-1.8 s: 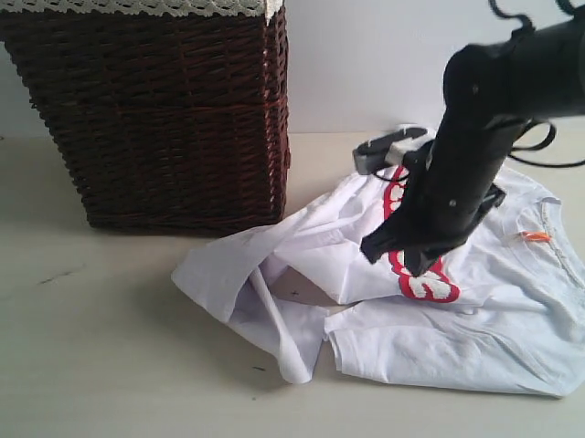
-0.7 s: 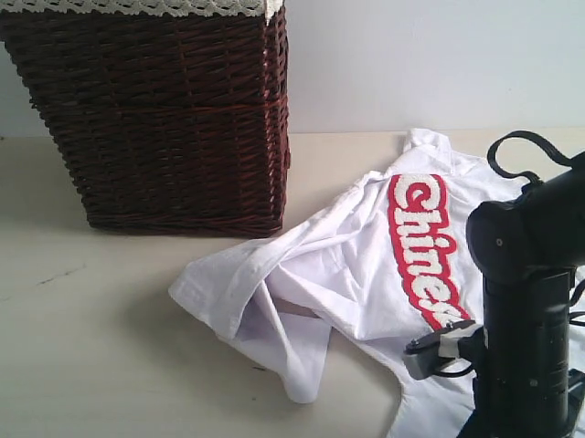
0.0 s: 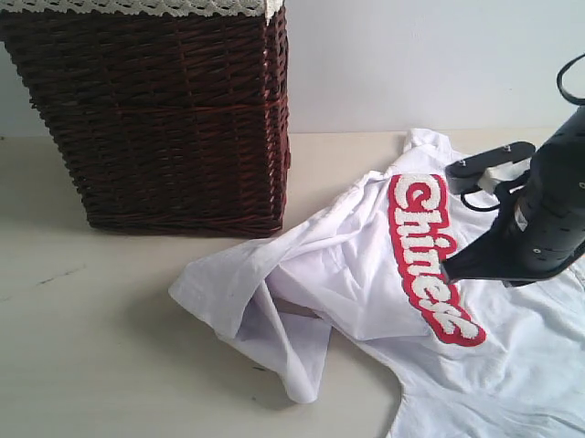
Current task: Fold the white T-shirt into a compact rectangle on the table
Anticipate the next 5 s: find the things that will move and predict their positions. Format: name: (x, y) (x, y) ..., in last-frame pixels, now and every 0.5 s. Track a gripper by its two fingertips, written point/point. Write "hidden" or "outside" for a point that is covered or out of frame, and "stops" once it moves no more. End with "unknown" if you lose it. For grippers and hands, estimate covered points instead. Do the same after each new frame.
white T-shirt with red lettering: (439, 301) (446, 303) (450, 305) (450, 305) (450, 305) (450, 305) (450, 305) (442, 298) (433, 294) stops
right gripper: (494, 278)/(516, 285) (542, 284)/(558, 297) (530, 271)/(547, 284) (435, 245)/(459, 238) (370, 273)/(375, 207) (370, 284)/(362, 201) (355, 271)/(348, 214) (325, 211)/(328, 188) (326, 209)/(348, 194) (395, 354)/(431, 347) outside

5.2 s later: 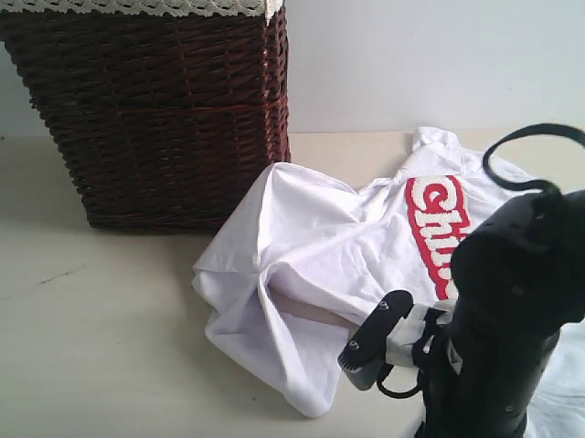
white T-shirt with red lettering: (430, 294) (428, 297) (422, 308) (420, 310) stops
left gripper: outside outside outside outside outside outside outside (163, 190)/(142, 233) (212, 232)/(190, 265) (276, 244)/(259, 271) (252, 234)/(246, 251)
right gripper: outside outside outside outside (438, 380)/(481, 373) (454, 275)/(497, 324) (460, 234)/(502, 304) (458, 234)/(501, 304) (457, 236)/(500, 305) (457, 241)/(502, 308) (459, 244)/(504, 313)

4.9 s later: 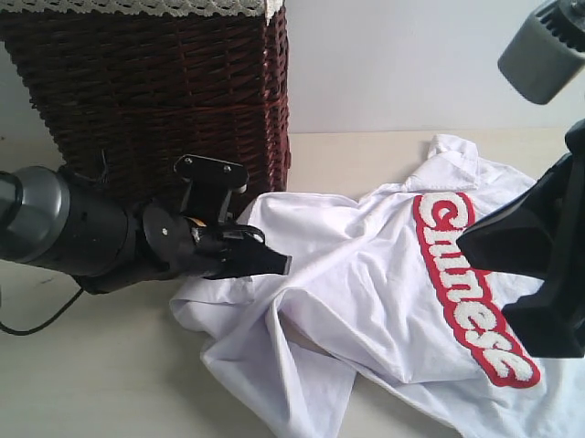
white T-shirt with red lettering: (420, 310) (400, 305) (399, 307) (399, 308) (395, 308) (379, 311) (375, 312) (375, 312) (375, 312) (367, 320) (363, 324)
left gripper: (263, 242)/(258, 260) (206, 201)/(201, 214) (222, 240)/(191, 259) (258, 341)/(229, 370) (253, 414)/(231, 435) (158, 370)/(146, 383) (165, 413)/(142, 423) (203, 423)/(179, 436) (214, 430)/(191, 436) outside outside
right gripper: (459, 244)/(504, 312) (461, 246)/(506, 317) (461, 246)/(506, 317) (462, 246)/(506, 317) (462, 246)/(506, 317) (462, 246)/(506, 317) (462, 246)/(506, 317) (462, 246)/(506, 317) (462, 246)/(506, 317) (462, 246)/(506, 317) (463, 252)/(505, 325)

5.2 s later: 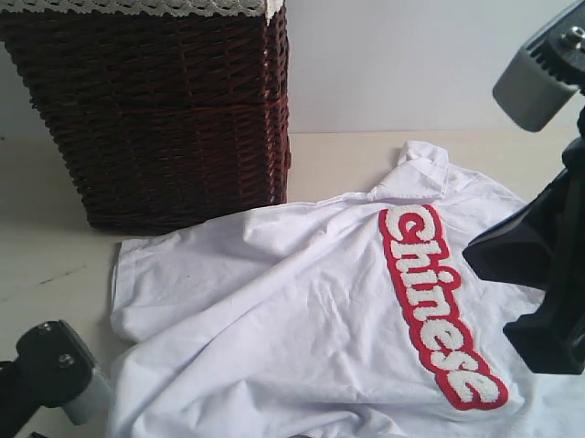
white T-shirt with red lettering: (362, 324) (360, 324) (360, 324) (355, 325) (350, 325) (346, 326) (342, 327) (339, 328) (335, 331) stops
left gripper: outside outside (128, 321)/(108, 338) (120, 325)/(95, 343) (113, 330)/(82, 349) (105, 334)/(69, 354) outside outside outside outside outside
right gripper: (464, 255)/(505, 330) (468, 243)/(491, 313) (471, 246)/(539, 248) (502, 271)/(552, 276) (534, 295)/(565, 305) (565, 319)/(578, 333) (554, 317)/(566, 324) (545, 312)/(555, 314) (543, 298)/(553, 299) (528, 296)/(539, 298) (515, 297)/(526, 300)

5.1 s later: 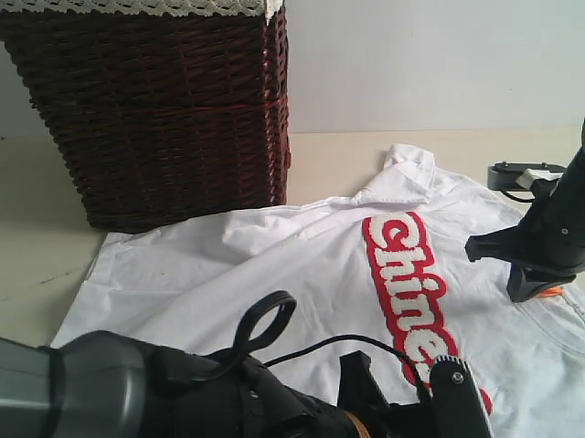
white T-shirt with red lettering: (335, 331) (331, 343) (331, 343) (331, 343) (327, 343) (320, 343) (314, 343) stops
left gripper: outside outside outside (233, 255)/(197, 269) (209, 261)/(178, 275) (169, 271)/(146, 284) (151, 290)/(129, 301) (221, 348)/(169, 348) (204, 373)/(140, 378) (102, 350)/(47, 375) (65, 348)/(21, 366)
right gripper: (512, 297)/(523, 300) (510, 296)/(521, 297) (507, 296)/(518, 299) (505, 297)/(516, 300) (504, 297)/(517, 300) (504, 297)/(520, 298) (504, 291)/(525, 291) (502, 259)/(538, 257) (504, 245)/(548, 241) (503, 249)/(546, 243) (494, 243)/(537, 239)

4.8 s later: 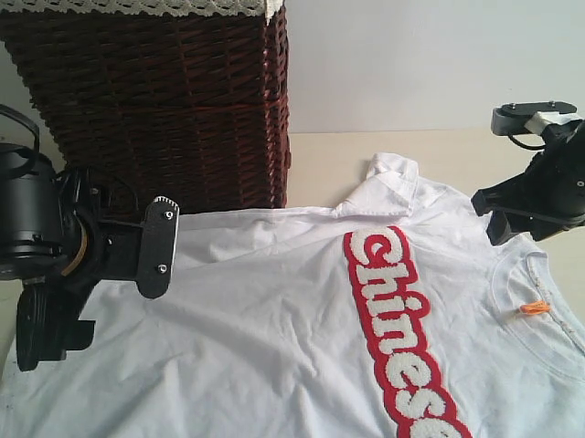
left gripper: (84, 339)/(29, 365) (37, 360)/(8, 368) (13, 395)/(0, 394) (3, 415)/(0, 411) (9, 405)/(0, 408) (9, 420)/(0, 422) stops
right gripper: (495, 244)/(537, 239) (493, 243)/(536, 239) (493, 243)/(535, 239) (493, 243)/(535, 239) (493, 243)/(535, 239) (500, 249)/(539, 242) (536, 280)/(559, 259) (572, 311)/(580, 275) (578, 325)/(583, 297) (580, 336)/(583, 315) outside

